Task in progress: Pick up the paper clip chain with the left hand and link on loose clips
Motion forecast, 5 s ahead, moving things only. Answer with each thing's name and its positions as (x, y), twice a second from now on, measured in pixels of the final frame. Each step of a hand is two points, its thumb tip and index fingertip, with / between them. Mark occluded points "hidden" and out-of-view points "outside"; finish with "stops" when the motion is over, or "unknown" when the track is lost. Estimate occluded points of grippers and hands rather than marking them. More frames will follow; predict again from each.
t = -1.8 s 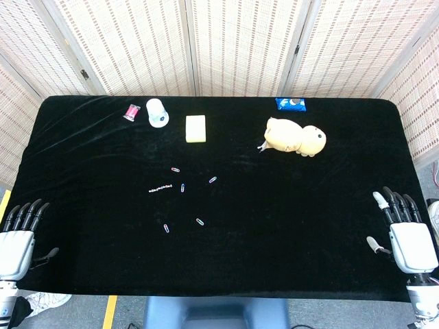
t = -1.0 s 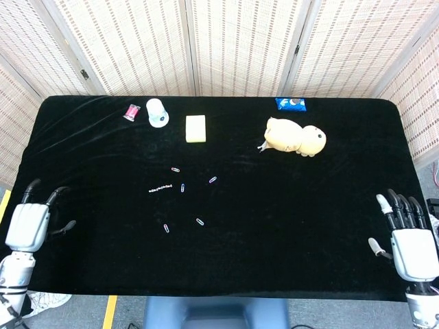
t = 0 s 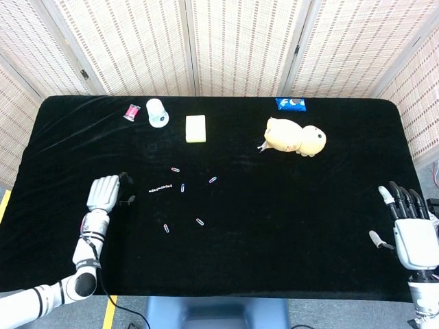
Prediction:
silver beaded chain: (160, 188) (160, 188) (160, 188) (160, 188) (159, 188) (159, 188) (156, 185) (153, 184) (152, 182) (162, 182) (173, 184)
left robot hand: (134, 197)/(132, 182) (147, 194)/(146, 183) (152, 194)/(151, 185) (155, 193)/(155, 186) (153, 193)/(152, 187) (151, 192)/(150, 186) (148, 187)/(147, 181) (147, 185)/(145, 180) (147, 183)/(146, 178) (157, 183)/(156, 177) (168, 184)/(168, 179)
right robot hand: (371, 232)/(380, 187) (375, 232)/(385, 188) (377, 233)/(389, 188) (379, 234)/(391, 188) (378, 234)/(390, 188) (378, 234)/(390, 188) (377, 233)/(388, 187) (377, 232)/(388, 187) (377, 232)/(389, 187) (379, 233)/(392, 188) (384, 234)/(399, 188)

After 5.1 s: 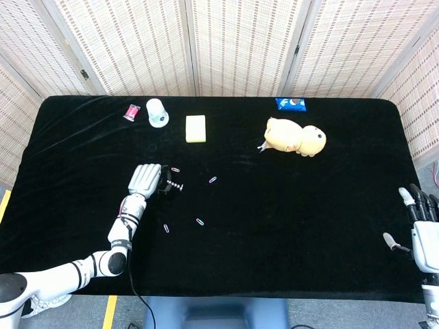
silver beaded chain: (174, 184) (168, 173) (159, 163) (167, 166) (169, 173) (160, 196) (157, 213) (157, 220) (159, 225) (159, 215) (175, 211)
blue paper clip: (182, 187) (175, 176) (166, 167) (173, 169) (175, 176) (167, 199) (163, 215) (163, 221) (164, 225) (164, 215) (180, 212)
red paper clip: (176, 169) (176, 169) (176, 169) (177, 170) (179, 177) (171, 199) (165, 220) (160, 226) (162, 231) (162, 221) (178, 218)
silvery paper clip: (166, 228) (166, 228) (166, 228) (166, 228) (166, 228) (166, 228) (166, 228) (166, 228) (166, 228) (166, 216) (182, 214)
left robot hand: (170, 184)/(169, 179) (165, 174)/(163, 169) (156, 164)/(154, 158) (164, 166)/(163, 160) (166, 173)/(165, 167) (156, 197)/(155, 191) (153, 215)/(152, 208) (153, 222)/(152, 216) (155, 226)/(155, 220) (155, 216)/(154, 210) (172, 213)/(172, 207)
right robot hand: (385, 234)/(400, 188) (386, 233)/(402, 188) (388, 231)/(404, 186) (390, 231)/(408, 186) (387, 233)/(403, 188) (379, 234)/(392, 188) (376, 237)/(386, 192) (374, 240)/(383, 196) (373, 243)/(382, 198) (378, 246)/(390, 201) (386, 249)/(402, 203)

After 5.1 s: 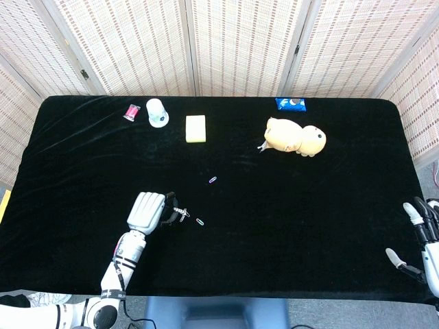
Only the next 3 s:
silver beaded chain: (180, 210) (193, 219) (197, 218) (192, 212) (173, 197) (163, 192) (161, 197)
blue paper clip: (185, 212) (198, 221) (200, 220) (194, 214) (177, 199) (167, 195) (163, 205)
red paper clip: (182, 218) (194, 226) (198, 225) (192, 219) (175, 204) (165, 200) (160, 208)
silvery paper clip: (187, 214) (200, 223) (202, 222) (196, 216) (179, 200) (168, 196) (165, 206)
pale green paper clip: (200, 221) (200, 221) (201, 221) (195, 215) (178, 199) (168, 196) (164, 206)
left robot hand: (176, 212)/(176, 206) (190, 220)/(190, 214) (194, 219)/(195, 213) (188, 213)/(189, 207) (171, 199)/(170, 192) (161, 193)/(160, 183) (158, 195)/(158, 172)
right robot hand: (388, 249)/(405, 204) (399, 261)/(425, 218) (407, 267)/(437, 224) (407, 266)/(436, 223) (397, 259)/(422, 216) (395, 252)/(417, 208) (395, 252)/(418, 207)

